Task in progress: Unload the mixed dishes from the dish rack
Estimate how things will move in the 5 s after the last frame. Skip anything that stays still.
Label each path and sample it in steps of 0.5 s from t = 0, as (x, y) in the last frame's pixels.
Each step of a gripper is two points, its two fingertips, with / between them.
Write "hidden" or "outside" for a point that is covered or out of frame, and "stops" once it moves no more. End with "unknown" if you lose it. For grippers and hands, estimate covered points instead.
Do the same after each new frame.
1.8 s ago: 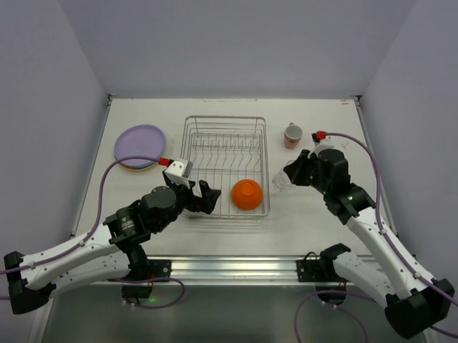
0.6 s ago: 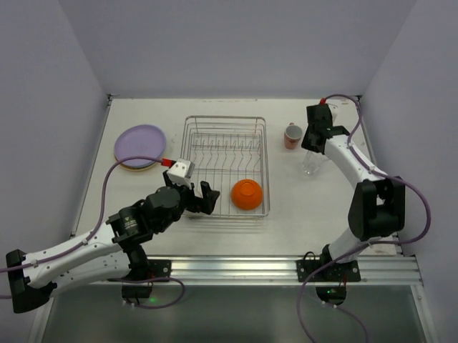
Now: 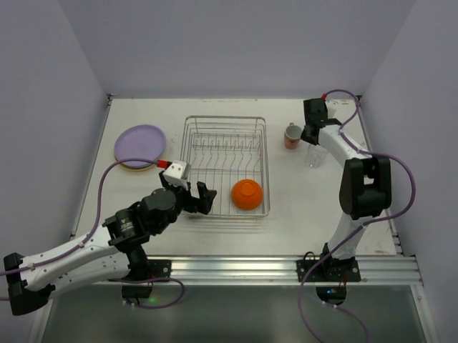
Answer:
clear drinking glass: (316, 154) (312, 145) stops
robot's left gripper: (191, 183)/(215, 191) (192, 184)/(217, 192) (191, 183)/(216, 191) (190, 183)/(215, 191) (190, 180)/(216, 189) (191, 183)/(217, 192) (180, 185)/(206, 192) (179, 190)/(205, 197) (180, 194)/(205, 201) (180, 195)/(203, 201) (181, 194)/(201, 200)
robot's right gripper: (312, 139)/(313, 140) (309, 130)/(311, 131) (305, 130)/(310, 132) (308, 131)/(314, 134) (315, 131)/(321, 134) (310, 128)/(319, 132) (303, 128)/(312, 131) (300, 129)/(309, 132) stops

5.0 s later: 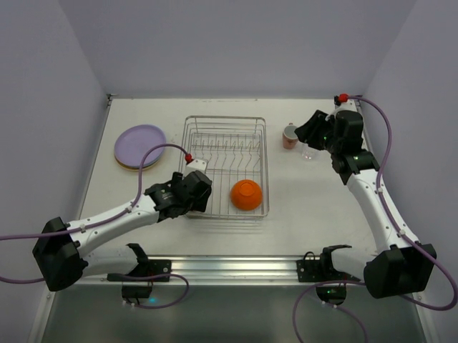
cream cup with brown band: hidden (199, 197) (183, 180) (182, 174) (189, 170) (203, 169) (214, 167) (219, 167) (218, 169) (218, 170) (219, 163)
robot's left gripper: (181, 195)/(201, 200) (183, 187)/(203, 191) (168, 175)/(187, 177) (168, 169)/(183, 175) (172, 165)/(184, 174) (189, 161)/(201, 172) (198, 161)/(209, 172) (206, 163)/(217, 175) (202, 163)/(216, 180) (199, 164)/(214, 182) (193, 166)/(207, 185)
robot's right gripper: (297, 130)/(306, 133) (295, 131)/(304, 134) (279, 131)/(289, 130) (246, 151)/(249, 143) (243, 163)/(238, 156) (237, 170)/(230, 165) (234, 174)/(227, 168) (231, 172)/(229, 171) (230, 173)/(229, 172) (230, 173)/(230, 173) (224, 164)/(224, 163)

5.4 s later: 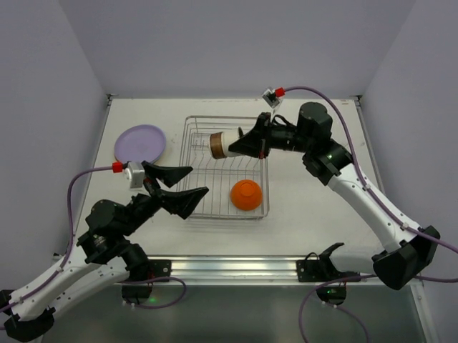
cream cup with brown band: (226, 144) (267, 146) (293, 151) (299, 153) stops
robot's left gripper: (192, 167)/(208, 186) (198, 168)/(214, 187) (198, 168)/(214, 186) (198, 168)/(214, 186) (199, 169)/(216, 187) (199, 169)/(216, 187) (200, 169)/(217, 187) (205, 168)/(225, 181) (209, 176)/(232, 185) (218, 186)/(240, 193) (212, 186)/(232, 190)
robot's right gripper: (230, 146)/(230, 145) (266, 137)/(267, 137) (292, 147)/(293, 147) (291, 153)/(292, 153) (289, 151)/(290, 151) (287, 150)/(290, 150) (286, 150)/(291, 150) (287, 141)/(294, 141) (281, 141)/(296, 142) (280, 139)/(291, 140) (267, 142)/(268, 142)

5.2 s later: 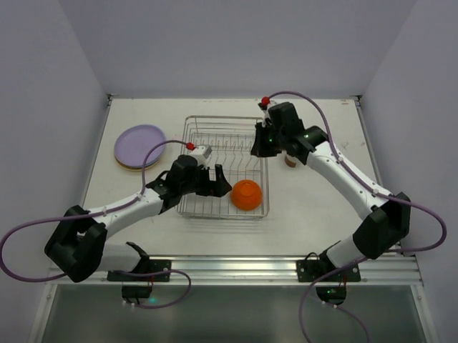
orange bowl with white interior: (246, 194) (246, 194) (246, 194) (245, 195) (243, 196) (243, 198) (243, 200) (242, 201) (236, 197) (227, 184) (208, 174)
robot's left gripper: (211, 185)/(231, 188) (219, 188)/(236, 192) (220, 193)/(237, 195) (224, 193)/(239, 194) (227, 194)/(241, 194) (226, 195)/(241, 195) (228, 195)/(242, 195) (228, 196)/(239, 196) (221, 192)/(233, 192) (213, 175)/(226, 178) (195, 168)/(211, 171)
robot's right gripper: (253, 152)/(254, 152) (255, 182)/(256, 182) (255, 187)/(255, 187) (256, 185)/(256, 185) (256, 186)/(256, 186) (255, 187)/(255, 187) (254, 187)/(254, 187) (254, 187)/(254, 187) (254, 187)/(254, 187) (250, 178)/(263, 177) (250, 174)/(272, 173)

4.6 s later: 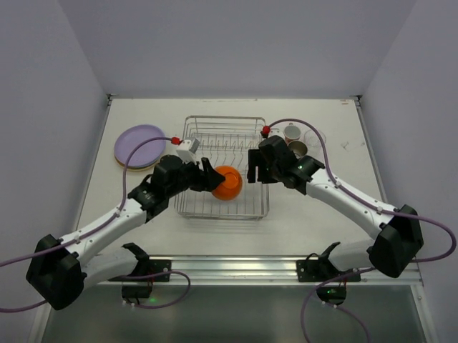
orange bowl with white interior: (225, 182) (205, 172) (182, 163) hidden (144, 181) (145, 188) stops
robot's left gripper: (210, 175)/(224, 177) (191, 166)/(208, 168) (164, 156)/(185, 157) (142, 161)/(162, 163) (131, 167)/(150, 169) (134, 175)/(152, 179) (137, 176)/(161, 180) (139, 168)/(165, 170) (141, 162)/(168, 162) (143, 157)/(171, 157) (145, 162)/(172, 165)
robot's right gripper: (249, 175)/(268, 174) (250, 174)/(272, 173) (246, 175)/(268, 173) (246, 175)/(267, 173) (245, 179)/(266, 176) (244, 179)/(264, 176) (243, 180)/(263, 178) (243, 181)/(263, 178) (243, 182)/(262, 179) (256, 179)/(277, 175) (275, 189)/(297, 184)

